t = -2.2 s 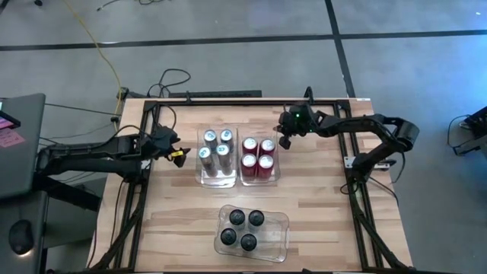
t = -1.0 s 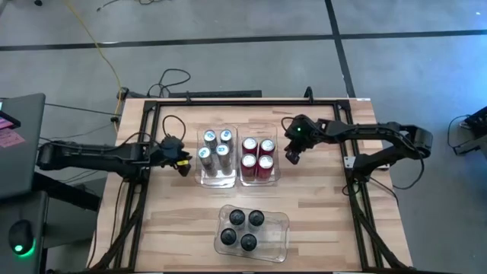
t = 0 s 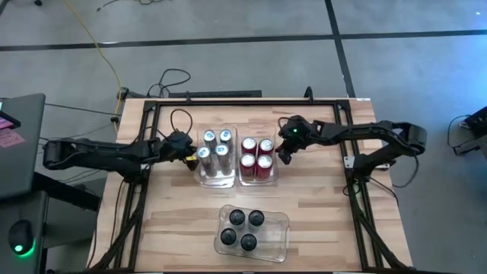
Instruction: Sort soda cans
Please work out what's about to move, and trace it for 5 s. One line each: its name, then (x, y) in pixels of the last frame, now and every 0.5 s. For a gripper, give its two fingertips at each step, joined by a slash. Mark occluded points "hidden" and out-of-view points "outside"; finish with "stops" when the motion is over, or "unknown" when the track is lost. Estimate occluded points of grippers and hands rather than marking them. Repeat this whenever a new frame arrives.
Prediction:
clear bin with silver cans: (216, 158) (212, 153) (210, 150) (208, 149) stops
clear bin with red cans: (257, 156) (252, 148) (250, 146) (249, 144) (249, 144) (249, 144) (249, 147) stops
robot's left gripper: (199, 148)/(199, 148) (197, 143)/(197, 143) (195, 141)/(195, 141) (191, 138)/(191, 138) (188, 135)/(188, 135) (188, 135)/(188, 135) (188, 136)/(188, 136) (188, 135)/(188, 135) (190, 139)/(190, 139) (195, 152)/(195, 152) (205, 160)/(205, 160)
robot's right gripper: (275, 152)/(275, 152) (268, 146)/(268, 146) (267, 143)/(267, 143) (267, 143)/(267, 143) (272, 121)/(272, 121) (264, 117)/(264, 117) (263, 123)/(263, 123) (264, 126)/(264, 126) (283, 134)/(284, 132) (293, 188)/(293, 185) (283, 208)/(284, 198)

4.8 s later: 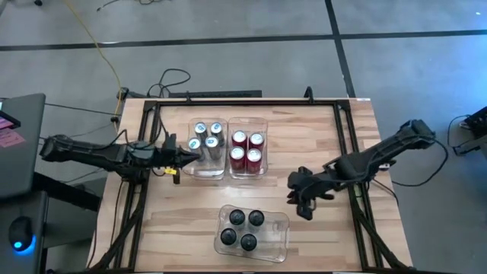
clear bin with black-topped cans: (252, 233) (252, 233) (252, 232) (253, 232) (261, 229) (268, 228) (270, 230) (273, 228) (278, 218) (289, 214) (293, 208)
robot's left gripper: (199, 156)/(199, 156) (209, 163)/(209, 163) (209, 169)/(209, 169) (206, 167)/(206, 167) (206, 167)/(206, 167) (207, 167)/(207, 167) (205, 176)/(205, 176) (202, 206)/(202, 206) (209, 213)/(209, 213) stops
robot's right gripper: (288, 203)/(288, 198) (280, 218)/(282, 205) (276, 216)/(279, 203) (277, 213)/(278, 209) (287, 209)/(287, 208) (296, 212)/(296, 211) (303, 221)/(304, 220) (308, 226)/(309, 225) (309, 226)/(310, 226) (321, 227)/(322, 227) (321, 219)/(322, 219)

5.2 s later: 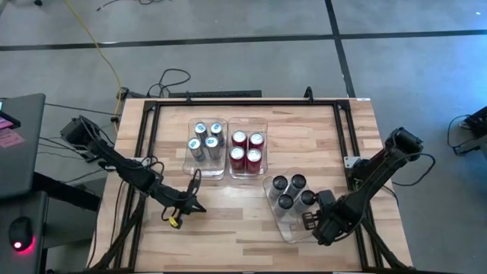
clear bin with black-topped cans: (293, 206) (295, 203) (296, 200) (294, 193) (292, 183) (289, 172) (287, 160) (285, 152) stops
robot's left gripper: (206, 212)/(206, 212) (209, 208)/(209, 208) (209, 209)/(209, 209) (208, 209)/(208, 209) (207, 209)/(207, 209) (204, 214)/(204, 214) (203, 214)/(203, 214) (203, 214)/(203, 214) (203, 214)/(203, 214) (204, 211)/(204, 211) (207, 200)/(207, 200)
robot's right gripper: (321, 218)/(322, 218) (324, 217)/(325, 217) (324, 214)/(325, 214) (322, 208)/(322, 208) (320, 199)/(320, 199) (312, 189)/(313, 189) (307, 178)/(308, 178) (304, 169)/(304, 169) (303, 170)/(306, 169) (303, 169)/(312, 167) (301, 159)/(312, 155)

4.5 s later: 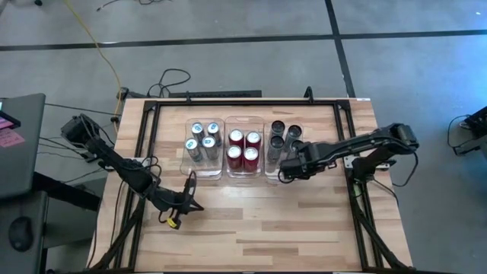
robot's left gripper: (204, 211)/(204, 211) (207, 200)/(207, 200) (200, 166)/(200, 166) (199, 156)/(199, 156) (209, 149)/(209, 149) (207, 147)/(207, 147) (195, 150)/(195, 150) (197, 158)/(197, 158) (191, 156)/(191, 156) stops
robot's right gripper: (303, 169)/(312, 167) (301, 159)/(312, 155) (309, 147)/(316, 140) (319, 145)/(320, 145) (311, 152)/(311, 152) (287, 156)/(287, 156) (310, 147)/(310, 147) (316, 153)/(316, 152) (318, 153)/(318, 152) (311, 149)/(311, 149) (310, 154)/(310, 154)

